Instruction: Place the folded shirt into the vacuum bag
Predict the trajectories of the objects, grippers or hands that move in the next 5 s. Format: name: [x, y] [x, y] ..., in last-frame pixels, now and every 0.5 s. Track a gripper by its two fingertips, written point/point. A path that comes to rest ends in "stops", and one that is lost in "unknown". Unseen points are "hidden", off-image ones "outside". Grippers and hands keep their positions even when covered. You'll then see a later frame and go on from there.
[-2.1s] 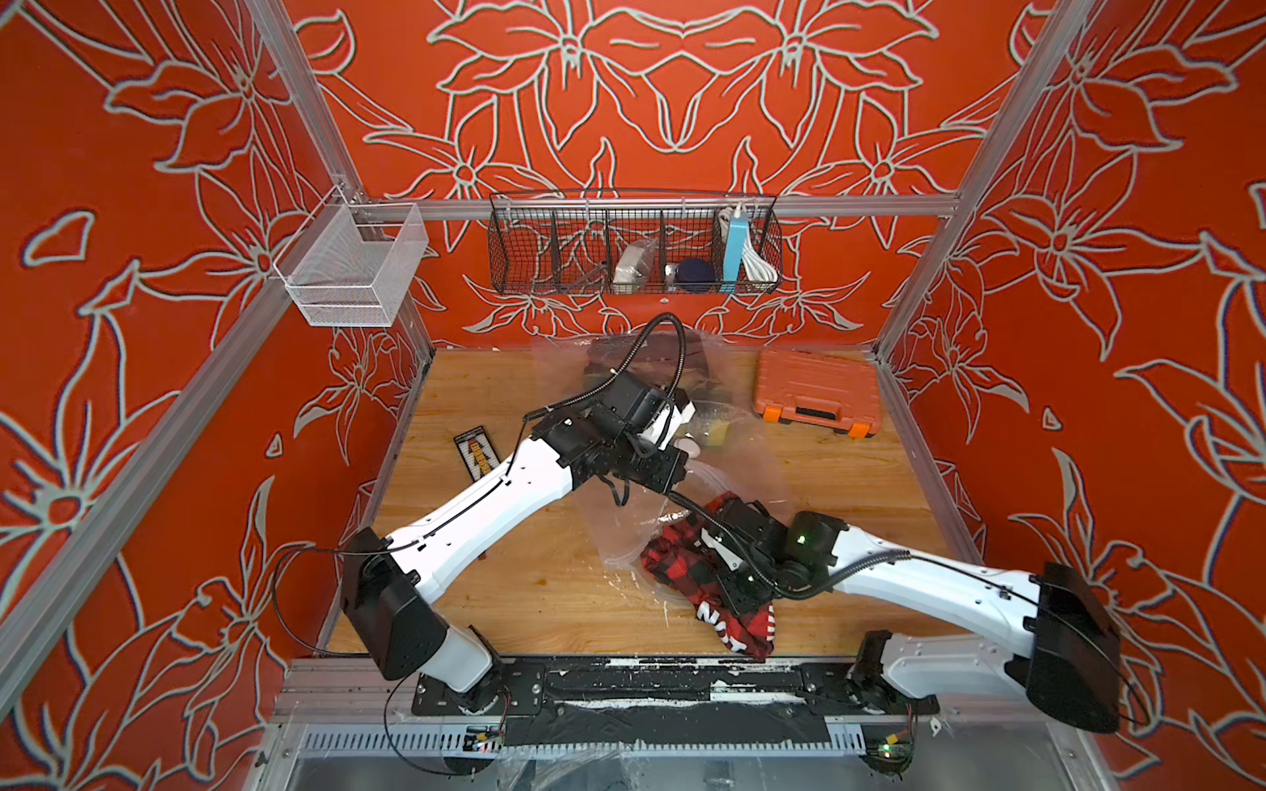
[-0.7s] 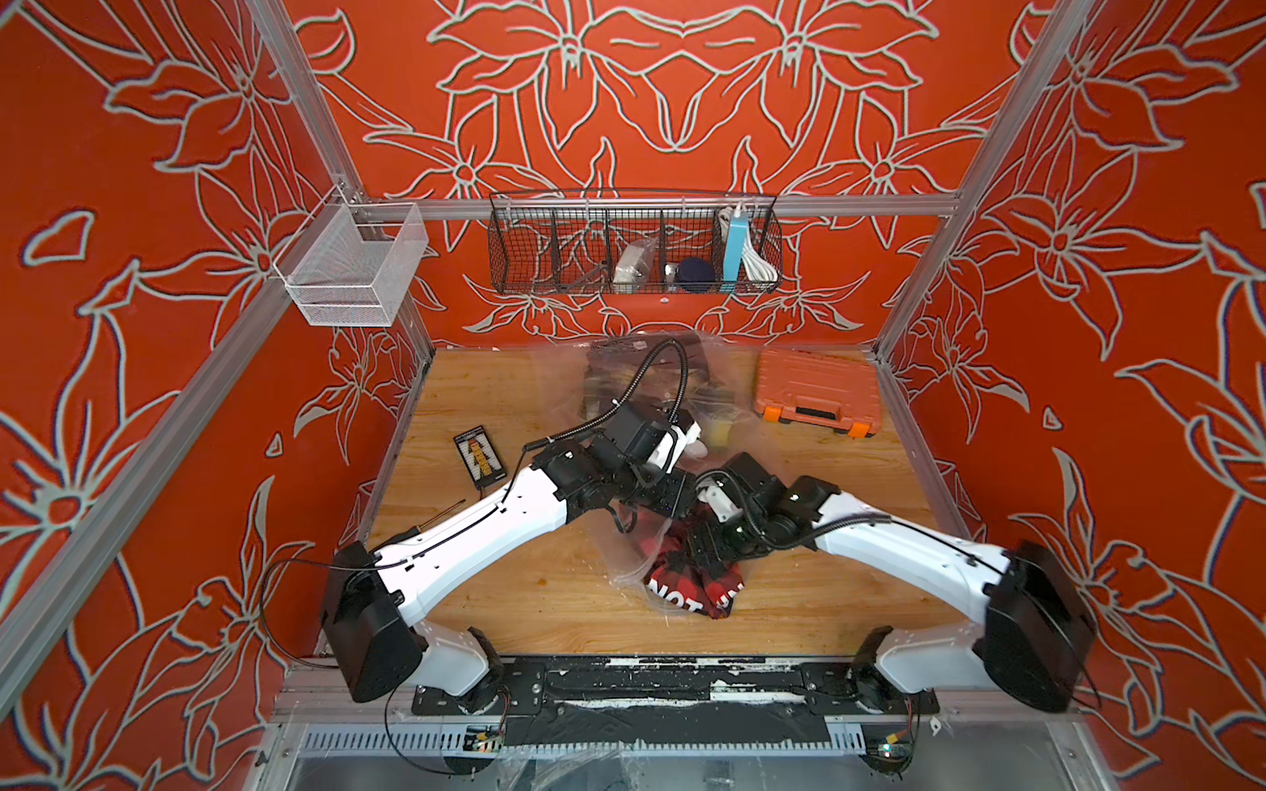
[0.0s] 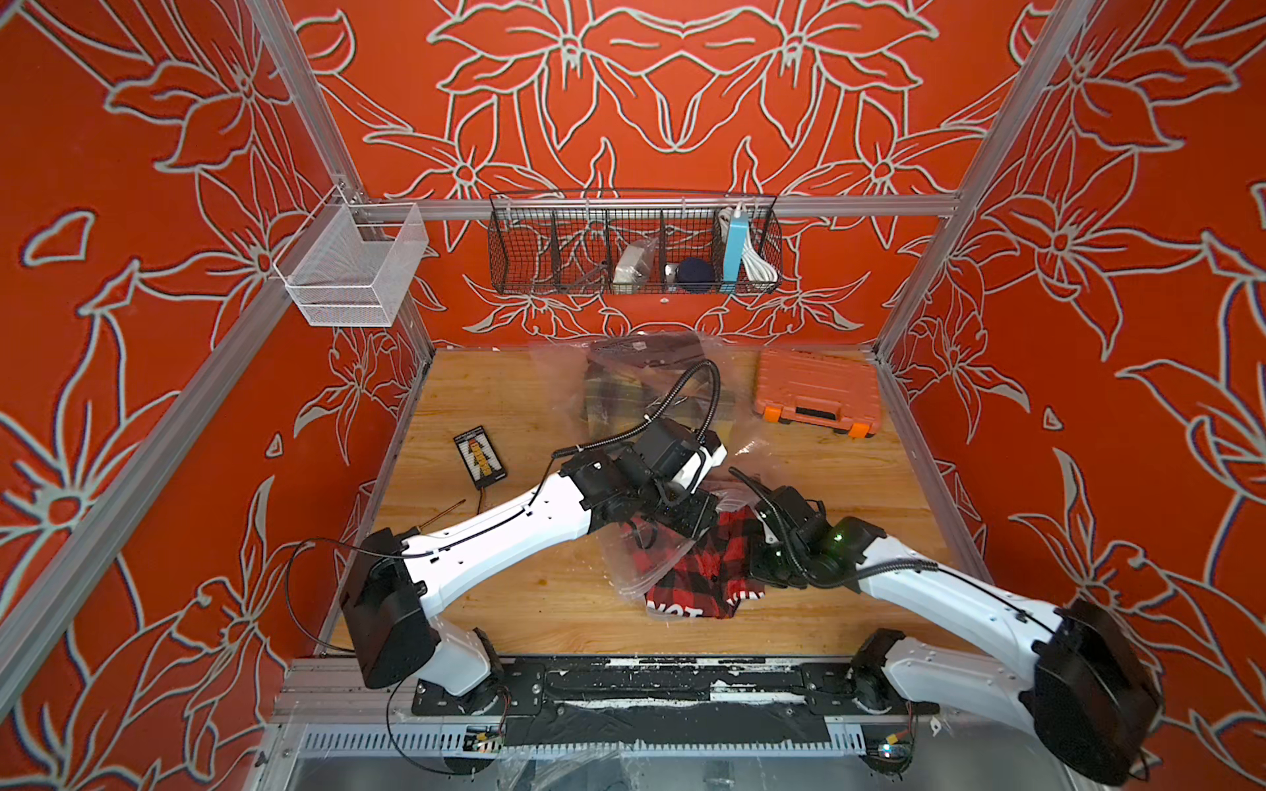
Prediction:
red and black plaid shirt: [698, 558] [698, 530] [706, 534] [700, 532] [698, 532] [700, 494] stops
left gripper: [710, 530]/[706, 534] [712, 528]/[708, 532] [716, 530]/[712, 534] [726, 530]/[722, 534] [730, 528]/[726, 532] [732, 548]/[728, 552] [732, 552]/[728, 556] [728, 554]/[724, 558] [718, 536]/[714, 540] [710, 549]/[706, 553] [714, 573]/[702, 589]
right gripper: [748, 562]/[750, 571] [720, 510]/[724, 520] [766, 540]/[767, 556] [728, 550]/[732, 564] [724, 552]/[728, 564] [724, 514]/[728, 526] [734, 506]/[738, 518] [730, 506]/[734, 518] [738, 519]/[745, 538] [756, 506]/[763, 524] [756, 471]/[762, 486]

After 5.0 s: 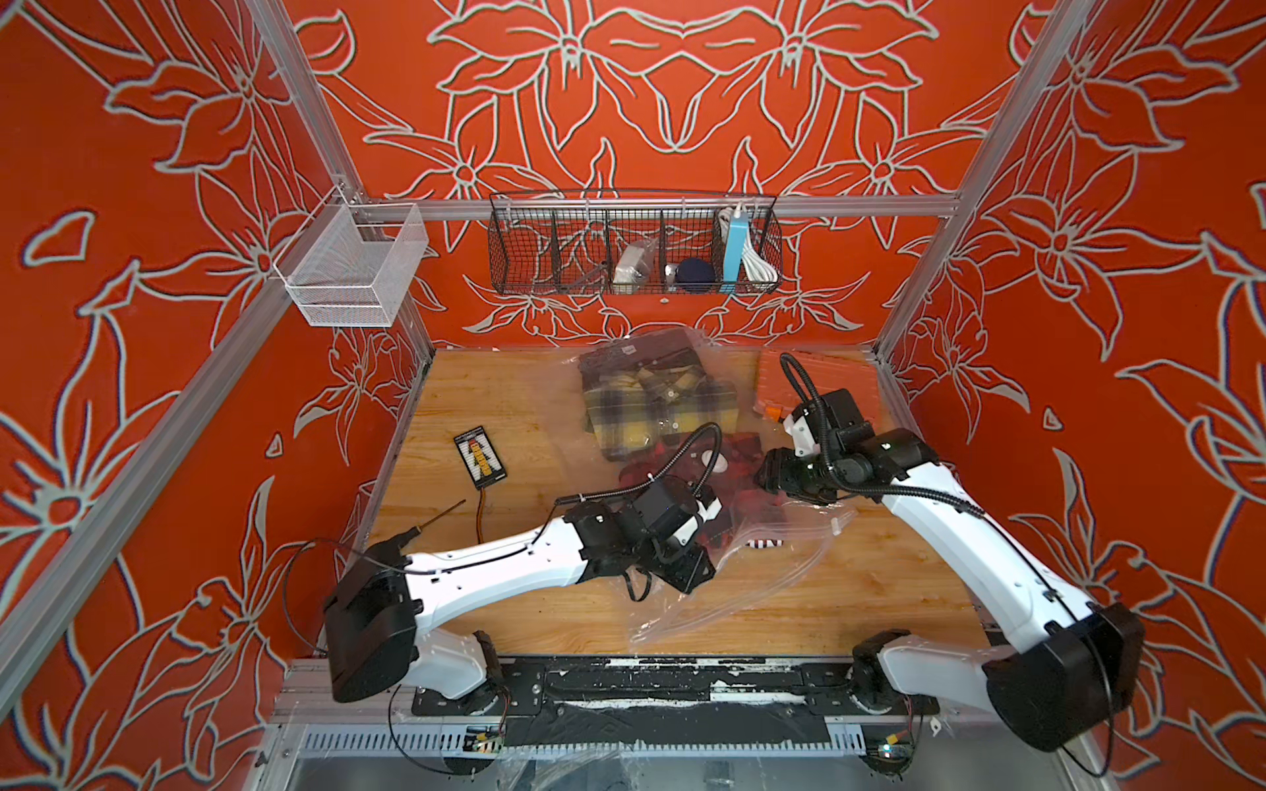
red and black plaid shirt: [702, 494] [702, 494] [702, 494] [702, 494] [702, 494] [702, 494] [695, 485] [684, 469] [673, 435] [663, 401] [668, 400]
clear plastic vacuum bag: [683, 479] [683, 479] [684, 481] [684, 483] [684, 483] [684, 483] [682, 468] [678, 443] [674, 408] [669, 386] [669, 384]
left gripper: [714, 573]/[702, 589] [686, 544]/[675, 562] [667, 553]/[656, 571] [639, 566]/[630, 585] [624, 587]/[614, 603] [634, 592]/[626, 602] [626, 564]/[621, 571] [608, 517]/[603, 524] [589, 445]/[585, 451] [577, 411]/[574, 416] [568, 406]/[564, 412]
right gripper: [756, 471]/[762, 486] [762, 477]/[766, 492] [793, 484]/[800, 500] [827, 492]/[835, 508] [831, 507]/[844, 522] [819, 514]/[828, 524] [818, 483]/[821, 488] [820, 430]/[822, 436] [816, 359]/[818, 365] [811, 324]/[813, 330] [805, 320]/[808, 326]

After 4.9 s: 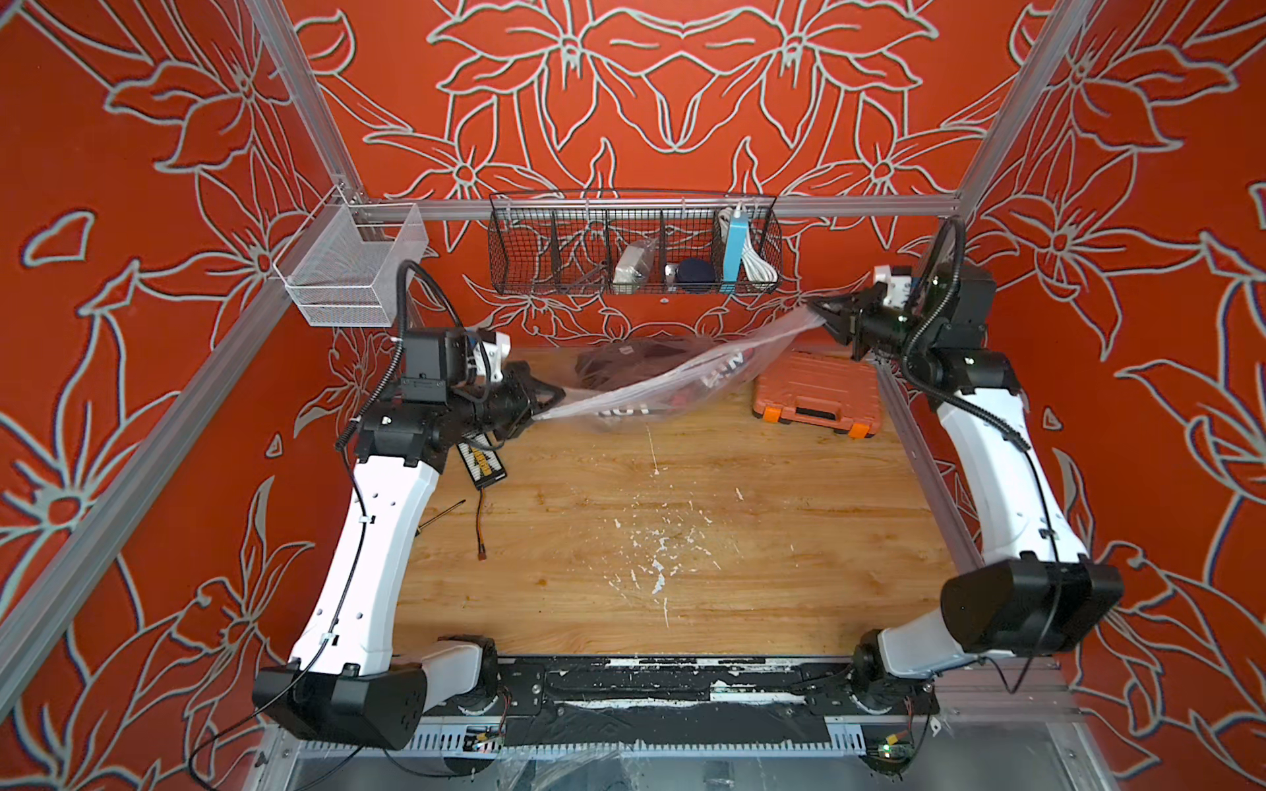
red and black plaid shirt: [667, 390] [673, 442] [679, 487] [680, 496] [680, 496] [674, 494] [655, 484] stops
clear plastic vacuum bag: [669, 374] [669, 424] [670, 469] [675, 488] [674, 488] [665, 485] [643, 479] stops
yellow plaid shirt: [653, 386] [655, 400] [656, 411] [655, 411] [655, 411] [652, 410] [640, 403] stops
left gripper: [566, 392]/[562, 397] [578, 465]/[574, 472] [585, 519]/[580, 529] [589, 506]/[579, 522] [644, 530]/[634, 544] [644, 528]/[634, 541] [638, 522]/[629, 538] [677, 546]/[660, 572] [705, 557]/[683, 585] [718, 567]/[695, 593] [733, 583]/[711, 605]
right gripper: [805, 301]/[807, 307] [806, 396]/[809, 403] [815, 470]/[821, 480] [832, 471]/[846, 489] [769, 518]/[781, 532] [741, 512]/[747, 526] [719, 501]/[729, 515] [772, 540]/[790, 554] [770, 562]/[782, 574] [771, 554]/[777, 562] [777, 534]/[781, 541]

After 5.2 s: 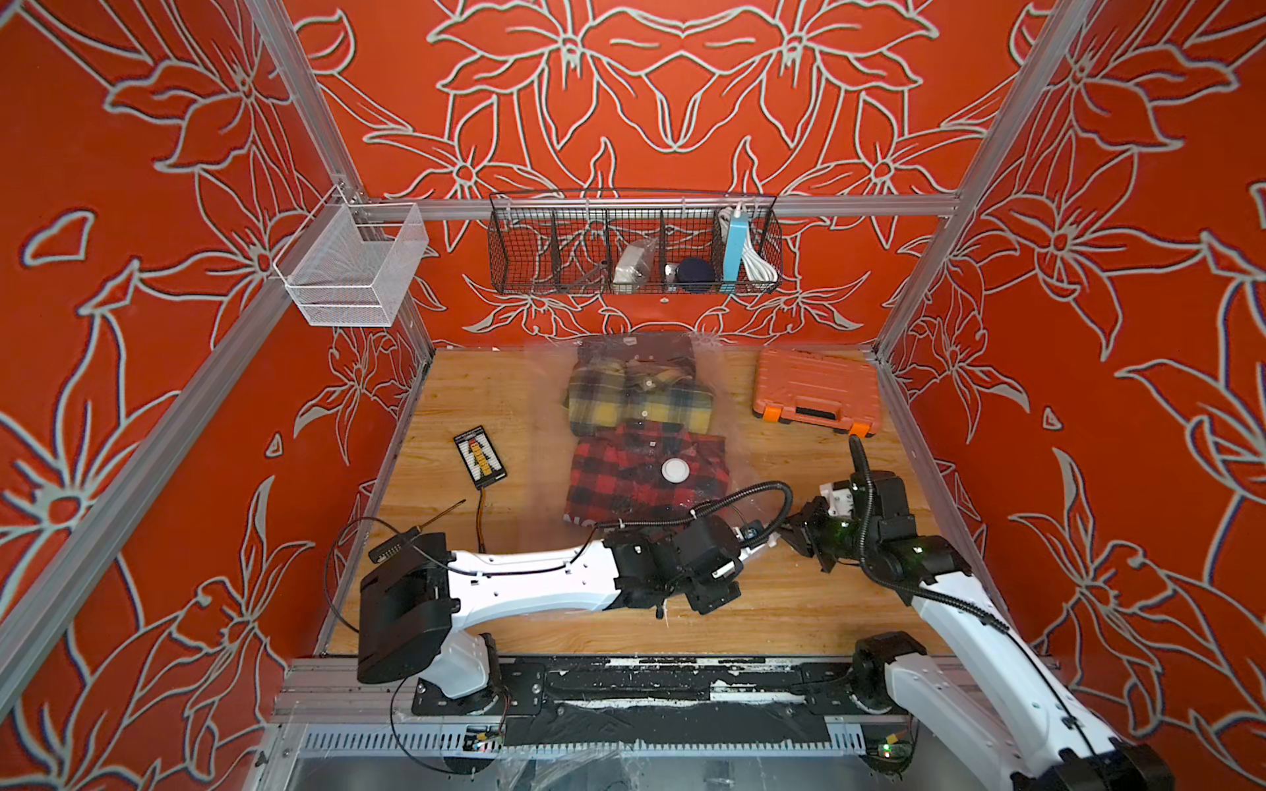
left gripper: [740, 587]/[718, 607] [753, 573]/[739, 589] [742, 559]/[732, 573] [716, 543]/[706, 556] [685, 521]/[678, 528] [678, 516]/[672, 522] [677, 514]/[671, 520] [669, 502]/[663, 510] [674, 500]/[665, 510] [688, 500]/[672, 512] [713, 497]/[697, 509]
right gripper: [779, 524]/[783, 532] [786, 516]/[792, 526] [781, 485]/[790, 502] [771, 450]/[781, 474] [780, 457]/[766, 479] [759, 460]/[743, 484] [745, 460]/[734, 479] [734, 467]/[734, 473] stops

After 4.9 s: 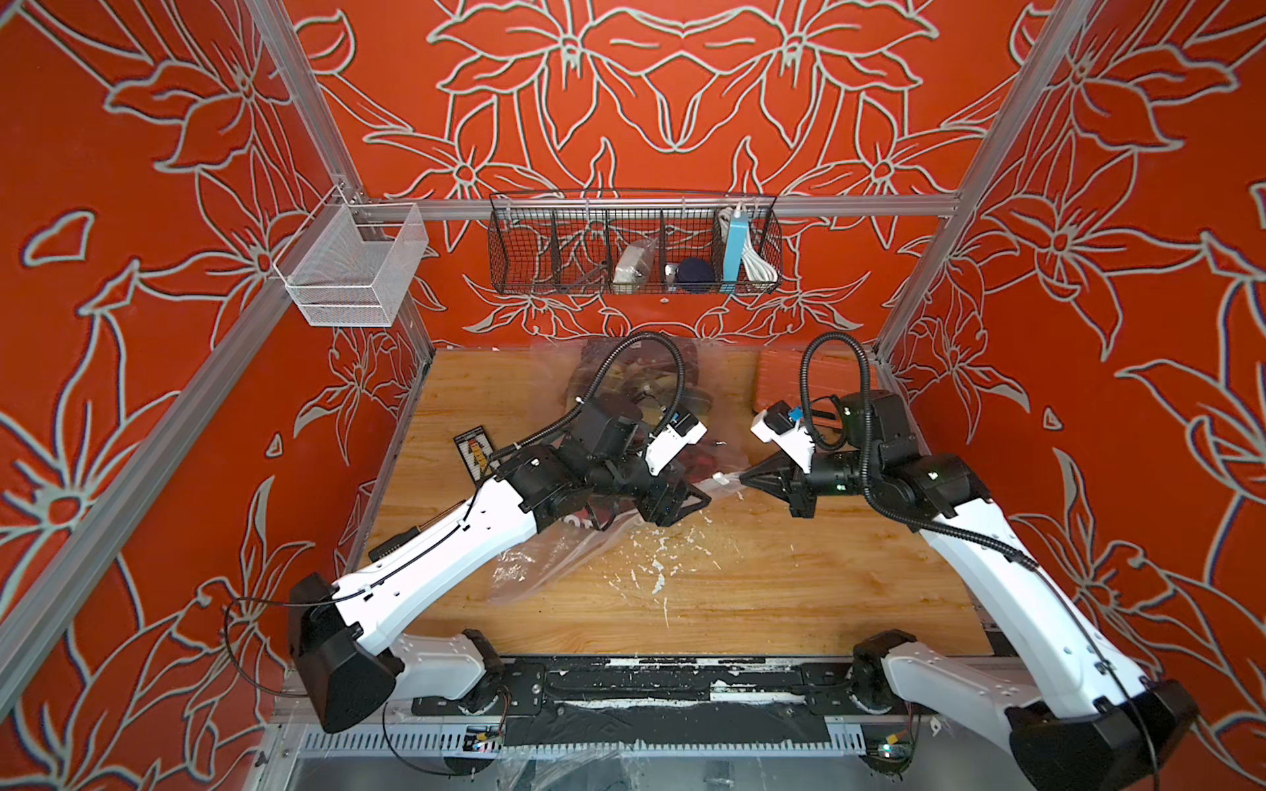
left gripper: [710, 498]/[694, 510] [725, 491]/[712, 501] [719, 484]/[710, 492] [716, 484]/[710, 490] [719, 486]/[712, 492] [730, 478]/[723, 485] [729, 476]/[724, 482] [725, 481]/[719, 487] [710, 493]/[704, 498] [697, 497]/[691, 505] [690, 500]/[684, 506]
right gripper: [740, 475]/[740, 481] [738, 474]/[740, 480] [738, 473]/[740, 479] [736, 468]/[737, 474] [730, 467]/[731, 473] [728, 469]/[730, 475] [731, 469]/[733, 475] [743, 469]/[745, 475] [761, 459]/[763, 465] stops

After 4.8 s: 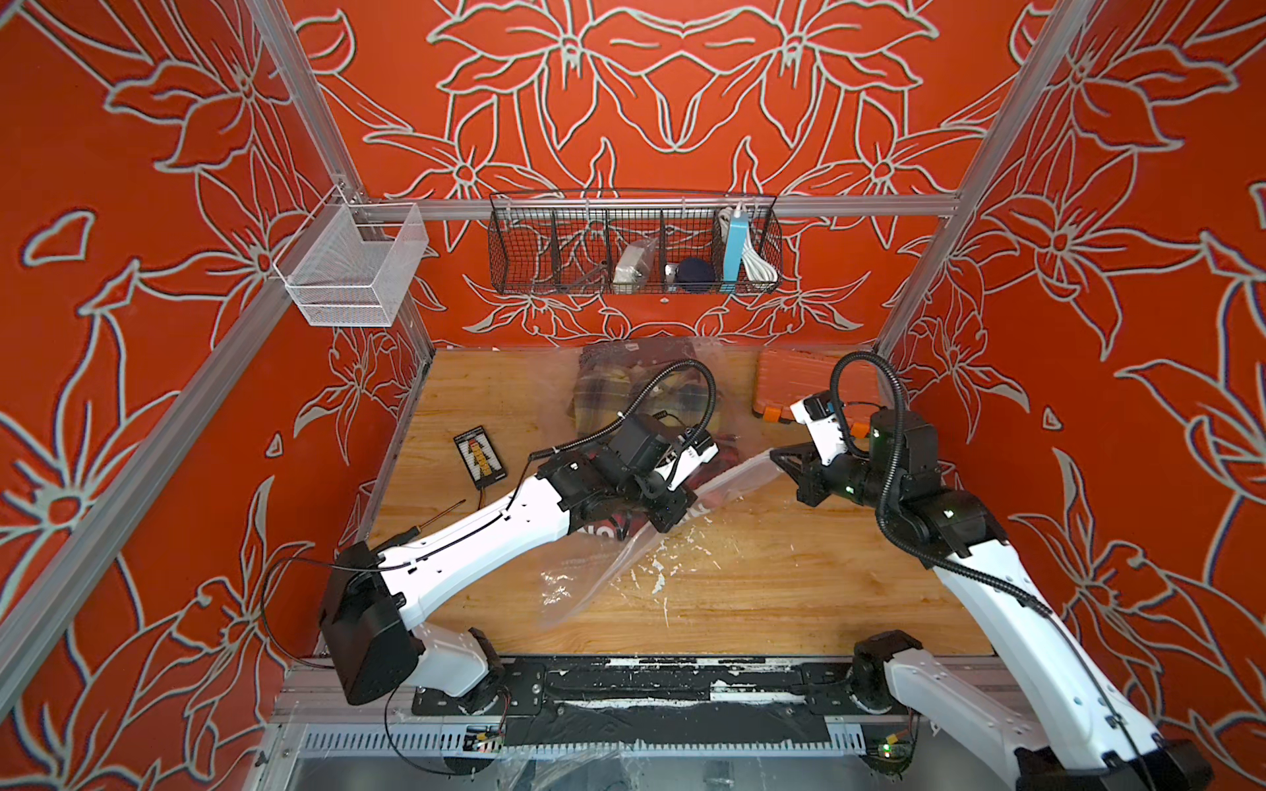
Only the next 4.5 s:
left gripper: [694, 500]/[688, 506] [681, 498]/[675, 505] [669, 496]/[663, 504] stops
right gripper: [769, 453]/[772, 459] [773, 459]/[775, 465] [771, 466]/[773, 472] [738, 472]/[740, 478] [715, 481]/[717, 486] [714, 485]/[716, 490] [716, 474]/[718, 480] [723, 468]/[725, 474] [728, 463]/[730, 469] [733, 458]/[735, 464]

